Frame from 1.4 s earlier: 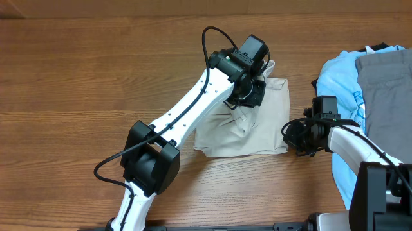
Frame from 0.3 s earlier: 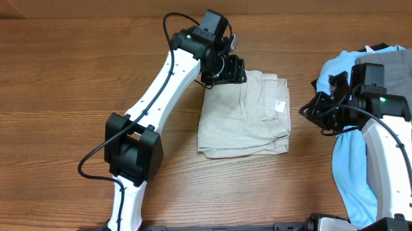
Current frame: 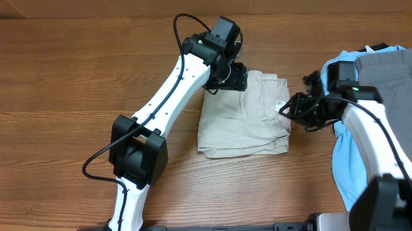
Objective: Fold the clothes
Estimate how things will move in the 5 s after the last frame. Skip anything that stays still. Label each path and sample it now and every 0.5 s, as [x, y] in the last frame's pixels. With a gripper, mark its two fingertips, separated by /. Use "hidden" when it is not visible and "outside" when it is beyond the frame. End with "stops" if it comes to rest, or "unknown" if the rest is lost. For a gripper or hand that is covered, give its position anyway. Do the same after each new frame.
robot's left gripper: [225, 85]/[246, 86] [218, 99]/[238, 100] [217, 101]/[235, 102] [189, 98]/[209, 96] [192, 101]/[212, 101] [195, 102]/[216, 102] stops
robot's right gripper: [280, 113]/[287, 116] [267, 144]/[268, 144] [265, 146]/[266, 147] [275, 99]/[282, 100] [269, 94]/[279, 95] [273, 95]/[283, 97] [271, 95]/[281, 97] [273, 84]/[283, 85] [274, 82]/[285, 83] [271, 90]/[277, 91] [282, 94]/[282, 94]

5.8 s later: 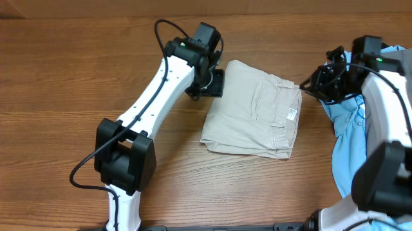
beige shorts: [252, 111] [252, 111] [253, 113] [253, 114] [253, 114] [247, 114] [219, 113] [203, 112] stops
robot's left gripper: [210, 93]/[222, 93] [256, 81]/[256, 81] [256, 94]/[258, 94] [260, 81]/[260, 81] [255, 137]/[255, 137] [224, 137]/[224, 137] [164, 111]/[175, 107] [159, 91]/[178, 86] [179, 131]/[210, 122] [173, 151]/[201, 140] [176, 155]/[199, 144]
robot's right gripper: [300, 89]/[303, 91] [280, 131]/[280, 131] [274, 143]/[274, 143] [292, 119]/[297, 125] [310, 108]/[330, 129] stops

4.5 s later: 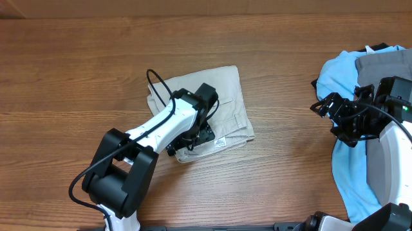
beige shorts: [203, 112] [202, 113] [198, 116] [181, 112] [132, 92] [94, 91] [90, 92] [90, 92] [90, 92] [89, 92] [84, 90]
robot's left gripper: [173, 152]/[201, 141] [176, 155]/[199, 144] [185, 152]/[187, 151] [150, 136]/[151, 135] [85, 103]/[89, 101] [38, 134]/[60, 114] [45, 101]/[61, 81] [109, 115]/[109, 115] [114, 116]/[114, 116] [117, 96]/[117, 96] [127, 107]/[128, 107]

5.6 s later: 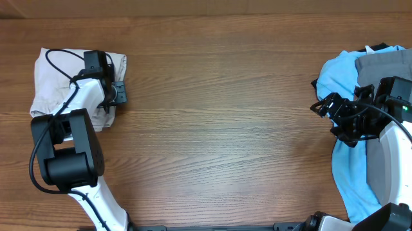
beige shorts: [78, 89] [66, 87] stops
robot's left gripper: [115, 99]/[115, 99] [101, 101]/[103, 101] [78, 63]/[93, 59] [71, 77]/[108, 68] stops
robot's right gripper: [311, 108]/[331, 129] [311, 108]/[331, 129] [311, 108]/[331, 129] [311, 108]/[331, 129] [311, 108]/[331, 129] [311, 106]/[332, 126] [284, 146]/[314, 137] [309, 213]/[341, 183] [310, 161]/[349, 137] [299, 144]/[339, 123] [291, 133]/[327, 120]

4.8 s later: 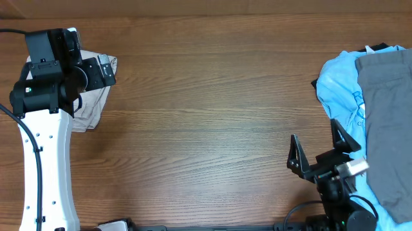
robot's left gripper: [71, 77]/[108, 68] [71, 77]/[108, 68] [71, 77]/[108, 68] [71, 77]/[108, 68] [71, 77]/[108, 68] [71, 77]/[108, 68] [60, 76]/[106, 68] [29, 145]/[92, 147] [83, 156]/[127, 157] [95, 131]/[136, 133] [109, 130]/[145, 131]
robot's right gripper: [294, 135]/[332, 120] [289, 130]/[324, 122] [284, 136]/[318, 127] [293, 131]/[327, 129] stops

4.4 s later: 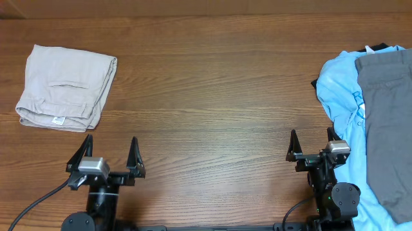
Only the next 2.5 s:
robot's left gripper: [93, 135]/[134, 136] [106, 129]/[143, 130] [113, 135]/[148, 136] stops

